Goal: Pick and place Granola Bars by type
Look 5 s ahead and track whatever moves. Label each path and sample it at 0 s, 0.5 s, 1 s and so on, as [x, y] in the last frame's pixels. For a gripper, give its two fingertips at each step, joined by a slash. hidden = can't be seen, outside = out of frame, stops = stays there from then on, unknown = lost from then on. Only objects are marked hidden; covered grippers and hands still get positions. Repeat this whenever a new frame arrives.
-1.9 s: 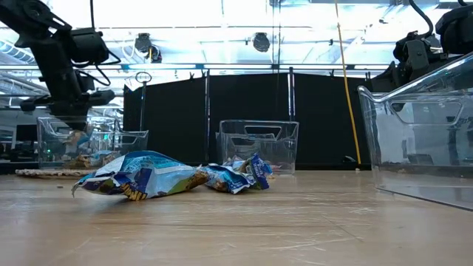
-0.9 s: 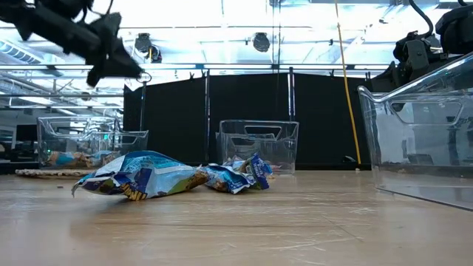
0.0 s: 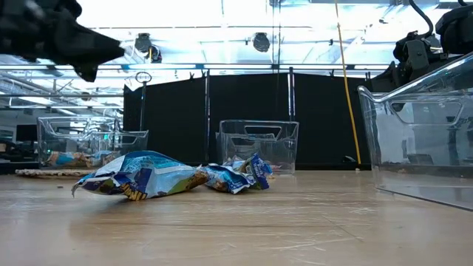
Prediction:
robot's left gripper: [126, 51]/[122, 45] [108, 76]/[101, 68] [106, 61]/[98, 55] [98, 61]/[90, 56] stops
robot's right gripper: [358, 91]/[358, 91] [357, 82]/[357, 82] [357, 78]/[357, 78] [359, 51]/[359, 51] [322, 1]/[322, 1] [256, 98]/[256, 99] [253, 113]/[252, 122] [254, 146]/[255, 149] [253, 114]/[253, 115] [258, 127]/[257, 134] [253, 149]/[253, 153]

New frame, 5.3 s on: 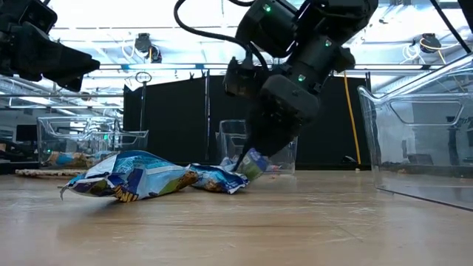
blue Quaker granola bar: [245, 166] [243, 121] hidden [452, 106] [444, 104] [439, 102] [438, 113] [435, 166] [436, 171] stops
clear plastic bin: [423, 137] [423, 137] [423, 137] [423, 137] [421, 131] [418, 127] [418, 127] [418, 131] [418, 133] stops
robot's left gripper: [98, 63]/[91, 58] [98, 63]/[91, 58] [98, 64]/[91, 59] [98, 64]/[91, 59] [98, 64]/[91, 59] [98, 64]/[91, 59] [98, 64]/[91, 59] [98, 63]/[91, 58] [98, 63]/[91, 58] [99, 62]/[91, 57] [100, 47]/[93, 41]
robot's right gripper: [252, 148]/[252, 149] [259, 63]/[259, 63] outside outside [449, 69]/[448, 70] [446, 59]/[445, 60] [446, 55]/[439, 64] [452, 23]/[427, 59] outside [354, 46]/[351, 53] [347, 61]/[343, 68]

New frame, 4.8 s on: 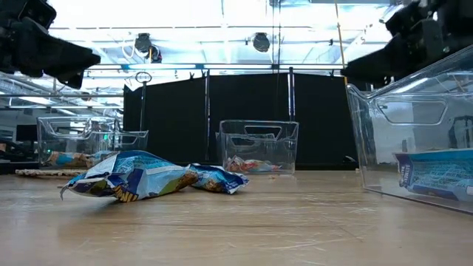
robot's left gripper: [99, 58]/[91, 53] [103, 45]/[96, 39] [110, 59]/[105, 50] [145, 44]/[142, 29] [162, 88]/[172, 73] [122, 135]/[134, 128] [130, 173]/[143, 166] [139, 179]/[150, 171] [151, 112]/[153, 110] [146, 138]/[171, 107] [135, 167]/[160, 143]
robot's right gripper: [350, 51]/[346, 58] [344, 69]/[341, 74] stops

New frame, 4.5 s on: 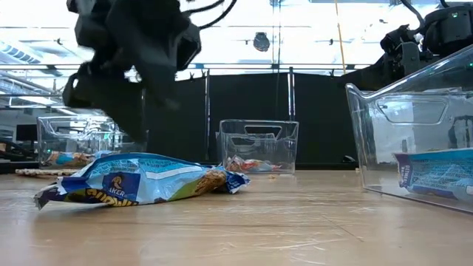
blue Quaker granola bar: [132, 181] [130, 181] [127, 181] [131, 174] [179, 95] hidden hidden hidden [395, 11] stops
robot's left gripper: [146, 138]/[171, 107] [135, 167]/[160, 143] [125, 188]/[151, 170] [136, 178]/[137, 177] [178, 99]/[178, 98] outside outside outside outside outside outside
robot's right gripper: [344, 71]/[341, 77] [344, 72]/[341, 77] [344, 72]/[341, 77] [344, 73]/[341, 78] [344, 73]/[341, 79] [344, 74]/[342, 80] [344, 74]/[342, 80] [344, 74]/[342, 80] [344, 74]/[342, 80] [344, 73]/[341, 78] [357, 50]/[348, 62]

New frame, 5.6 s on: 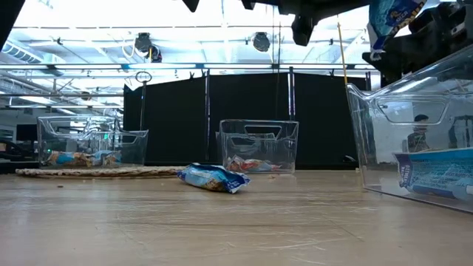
blue Quaker granola bar: [395, 13] [395, 13] hidden hidden hidden [445, 60] [427, 174] stops
robot's left gripper: outside outside [380, 26]/[380, 25] outside outside outside [332, 47]/[338, 27] [206, 124]/[203, 126] [169, 176]/[158, 181] [183, 164]/[172, 170] [206, 161]/[196, 168]
robot's right gripper: [378, 40]/[367, 51] [384, 38]/[371, 48] [386, 44]/[372, 53] stops

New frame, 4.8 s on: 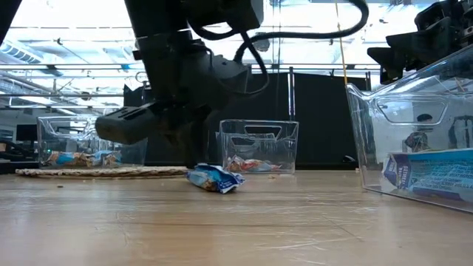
blue Quaker granola bar: [214, 178] [212, 180] [241, 172] hidden hidden hidden [466, 3] [467, 4] [467, 4] hidden hidden
robot's left gripper: [199, 159]/[189, 166] [202, 175]/[189, 181] [218, 189]/[208, 196] [237, 185]/[237, 185] [271, 49]/[271, 49] outside outside outside outside outside outside

